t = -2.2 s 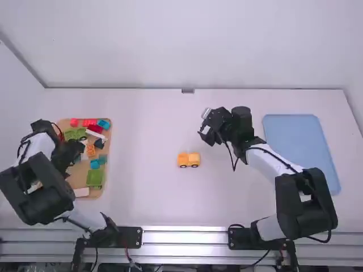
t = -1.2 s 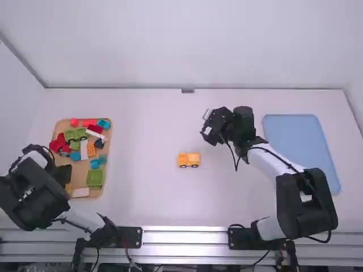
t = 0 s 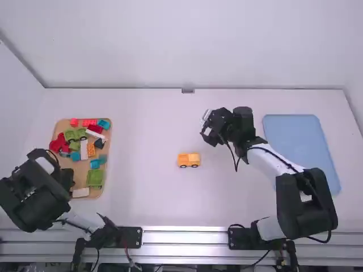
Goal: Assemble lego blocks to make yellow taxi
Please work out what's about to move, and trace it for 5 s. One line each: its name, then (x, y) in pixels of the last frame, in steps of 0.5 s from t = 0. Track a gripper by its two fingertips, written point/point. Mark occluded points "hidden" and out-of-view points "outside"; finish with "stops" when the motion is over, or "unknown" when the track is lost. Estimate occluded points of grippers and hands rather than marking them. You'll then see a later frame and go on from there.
small yellow block: hidden hidden hidden hidden (136, 118) (166, 115) (169, 115) (171, 117) (171, 117) (171, 116) (172, 110)
robot's left gripper: (68, 196)/(69, 182) (68, 192)/(69, 186) (67, 190)/(68, 184) (68, 143)/(72, 138) (149, 118)/(153, 121) (168, 115)/(170, 120) (172, 117)/(174, 123) (173, 118)/(174, 123) (173, 118)/(174, 123) (173, 118)/(174, 124) (170, 114)/(176, 130)
robot's right gripper: (200, 132)/(212, 112) (200, 132)/(212, 112) (200, 133)/(212, 112) (194, 131)/(205, 111) (180, 121)/(183, 98) (178, 124)/(173, 106) (171, 123)/(168, 111) (170, 120)/(168, 113) (168, 122)/(166, 113) (167, 120)/(166, 114) (170, 109)/(170, 104)

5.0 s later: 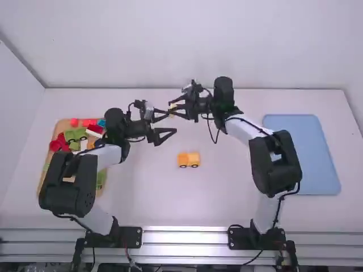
small yellow block: (172, 110) (188, 121) hidden hidden hidden (165, 157) hidden (165, 165) (167, 158) (167, 158) hidden
robot's left gripper: (170, 114)/(176, 130) (155, 121)/(170, 125) (129, 121)/(150, 120) (92, 125)/(119, 119) (76, 151)/(103, 140) (77, 153)/(103, 142) (77, 154)/(103, 143) (77, 154)/(103, 143) (87, 148)/(113, 140) (113, 140)/(137, 140) (139, 133)/(158, 142)
robot's right gripper: (170, 109)/(170, 104) (189, 113)/(193, 111) (188, 128)/(193, 125) (173, 138)/(177, 133) (163, 156)/(164, 151) (161, 158)/(161, 153) (159, 161)/(160, 155) (162, 171)/(164, 153) (161, 145)/(167, 127) (171, 129)/(183, 111) (199, 126)/(219, 113)

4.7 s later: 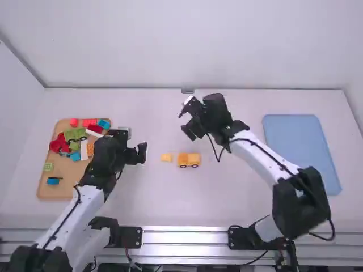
robot's left gripper: (125, 141)/(147, 144) (149, 134)/(164, 148) (168, 142)/(172, 162) (166, 147)/(168, 166) (167, 155)/(168, 162) (162, 158)/(167, 162) (161, 160)/(166, 157) (162, 163)/(164, 156) (163, 170)/(163, 150) (151, 170)/(152, 149) (139, 150)/(141, 126)
robot's right gripper: (183, 125)/(199, 108) (204, 128)/(225, 117) (210, 125)/(231, 116) stops

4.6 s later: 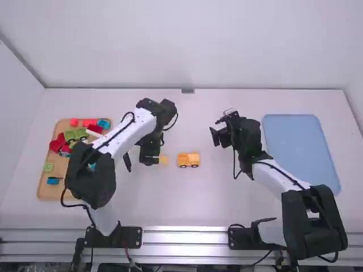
small yellow block: (163, 160) (163, 160) (163, 160) (163, 161) (162, 161) (163, 161) (163, 161) (163, 160) (163, 158) (164, 154) (166, 150)
robot's left gripper: (146, 164)/(148, 142) (138, 152)/(141, 128) (143, 124)/(167, 120) (163, 124)/(174, 143) (165, 141)/(163, 162) (161, 143)/(162, 165) (163, 150)/(164, 170) (162, 150)/(164, 166) (163, 154)/(164, 164) (163, 149)/(165, 155) (165, 142)/(166, 147)

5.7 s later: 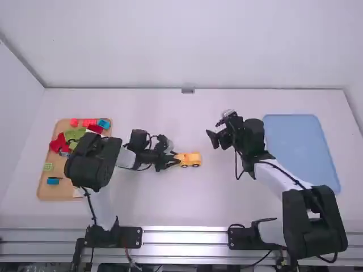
small yellow block: (179, 158) (181, 155) (181, 156) (181, 157) (181, 157) (179, 154) (173, 151) (170, 152) (171, 155) (173, 156) (180, 156)
yellow toy car: (190, 160) (193, 161) (193, 161) (193, 161) (185, 163) (176, 164) (176, 164) (176, 165) (177, 164) (185, 157) (188, 157)
robot's left gripper: (179, 156)/(180, 161) (181, 153)/(182, 159) (181, 150)/(182, 156) (182, 155)/(182, 161) (183, 155)/(183, 161) (178, 150)/(179, 156) (172, 148)/(173, 154) (169, 153)/(170, 159) (169, 152)/(170, 159) (172, 154)/(173, 160) (180, 154)/(181, 160)
robot's right gripper: (207, 130)/(225, 118) (205, 154)/(215, 138) (196, 165)/(201, 145) (195, 172)/(201, 152) (193, 168)/(197, 148) (192, 165)/(193, 146) (185, 170)/(181, 150) (181, 175)/(174, 156) (180, 169)/(177, 158) (189, 162)/(188, 151) (191, 162)/(191, 152)

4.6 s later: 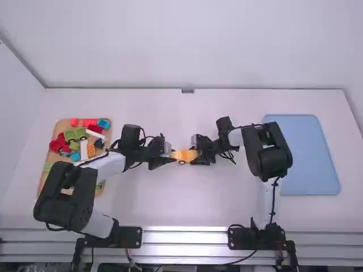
small yellow block: (176, 155) (181, 156) (181, 157) (181, 157) (182, 158) (182, 158) (183, 158) (183, 158) stops
robot's left gripper: (175, 153)/(176, 159) (181, 154)/(182, 160) (181, 154)/(182, 160) (181, 155)/(182, 161) (181, 155)/(182, 161) (182, 154)/(183, 160) stops

